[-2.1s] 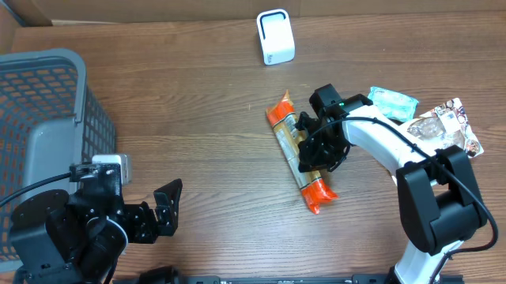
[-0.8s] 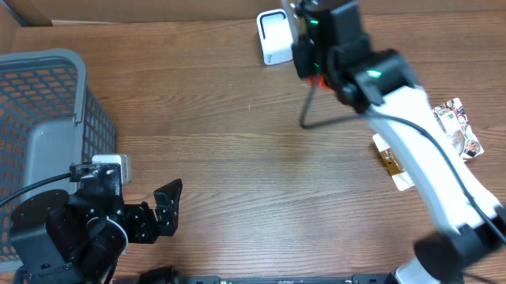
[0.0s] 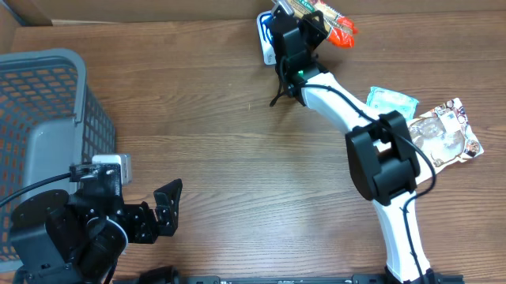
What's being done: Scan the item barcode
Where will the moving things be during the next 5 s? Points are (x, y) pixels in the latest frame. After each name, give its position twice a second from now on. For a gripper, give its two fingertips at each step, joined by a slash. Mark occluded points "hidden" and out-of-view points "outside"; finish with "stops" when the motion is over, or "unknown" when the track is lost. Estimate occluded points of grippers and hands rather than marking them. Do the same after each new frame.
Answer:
spaghetti pack with orange ends: (311, 13) (308, 19) (314, 17) (313, 17) (316, 28) (414, 54) (406, 91) (400, 108) (399, 121) (402, 126) (402, 126)
white and brown snack pouch: (429, 145) (429, 145) (429, 145) (429, 145) (429, 145) (429, 147) (442, 181) stops
robot's right gripper: (319, 19)/(321, 16) (320, 26)/(322, 23) (324, 23)/(326, 20) (323, 26)/(325, 23) (328, 42)/(332, 39) (407, 78)/(412, 80) (389, 110)/(393, 113) (392, 125)/(401, 132) (400, 108)/(426, 124) (401, 125)/(430, 140) (383, 131)/(420, 140)

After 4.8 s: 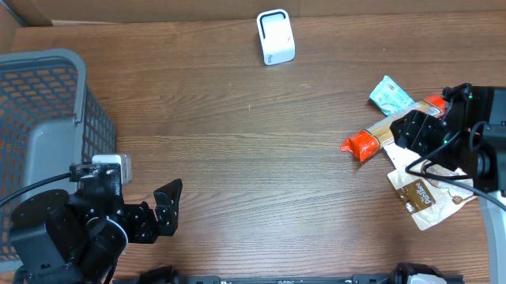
robot's left gripper: (123, 184)/(174, 182) (123, 184)/(174, 182) (123, 184)/(174, 182) (123, 184)/(174, 182) (123, 184)/(174, 182) (123, 184)/(174, 182) (149, 184)/(199, 196) (135, 141)/(190, 156) (132, 130)/(187, 143) (147, 159)/(193, 167) (152, 164)/(195, 172)
robot's right gripper: (393, 132)/(422, 143) (379, 129)/(418, 135) (387, 110)/(430, 111) (387, 138)/(436, 135) (369, 161)/(412, 155) (365, 164)/(407, 157) stops

